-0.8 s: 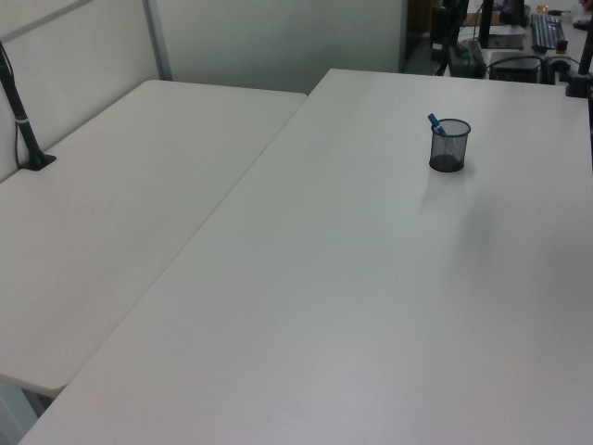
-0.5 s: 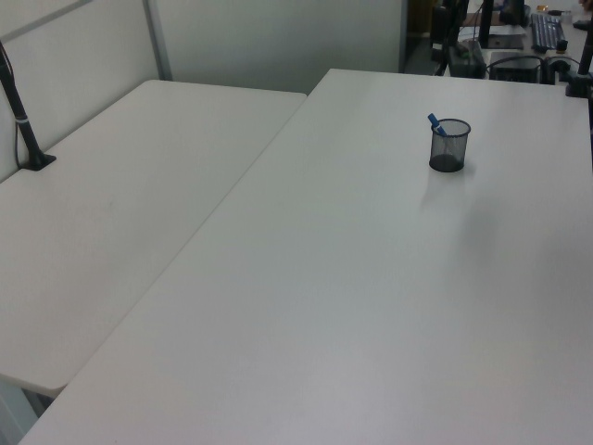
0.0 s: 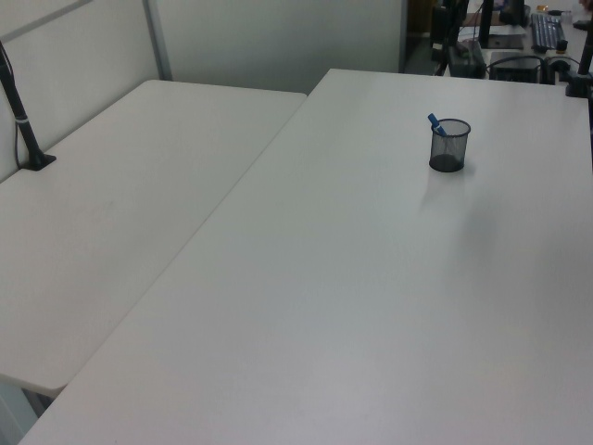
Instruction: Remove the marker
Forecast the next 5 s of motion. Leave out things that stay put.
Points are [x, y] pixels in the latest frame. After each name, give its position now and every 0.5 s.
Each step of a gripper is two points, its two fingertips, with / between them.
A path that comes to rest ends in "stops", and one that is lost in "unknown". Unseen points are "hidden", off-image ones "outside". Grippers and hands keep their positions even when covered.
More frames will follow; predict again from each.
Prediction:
blue and white marker: [446, 138] [446, 138] [446, 138] [446, 138] [446, 138] [447, 129] [450, 109] [456, 91] [443, 129] [426, 178] [421, 204]
gripper: [450, 46]/[437, 61] [453, 44]/[451, 60] [440, 76]/[441, 96] [435, 100]/[435, 120] [429, 121]/[427, 132] [426, 117]/[425, 121] [428, 95]/[427, 98] [435, 66]/[433, 69] [421, 109]/[419, 111] [402, 163]/[400, 165] [391, 196]/[389, 199]

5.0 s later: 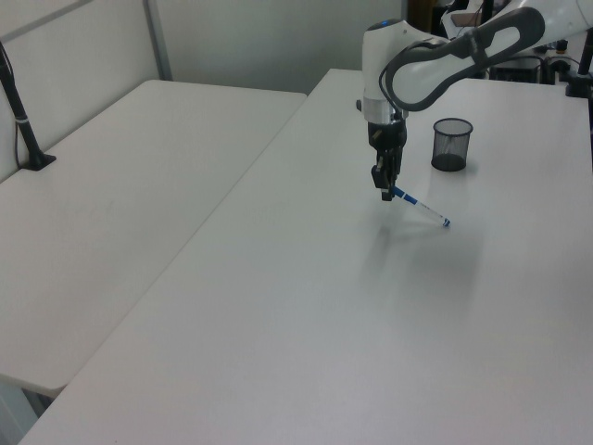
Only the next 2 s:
blue and white marker: [421, 207] [418, 216] stops
gripper: [390, 197]/[388, 200] [389, 198]/[380, 210] [393, 145]/[377, 162] [434, 65]/[410, 78] [466, 40]/[447, 54]

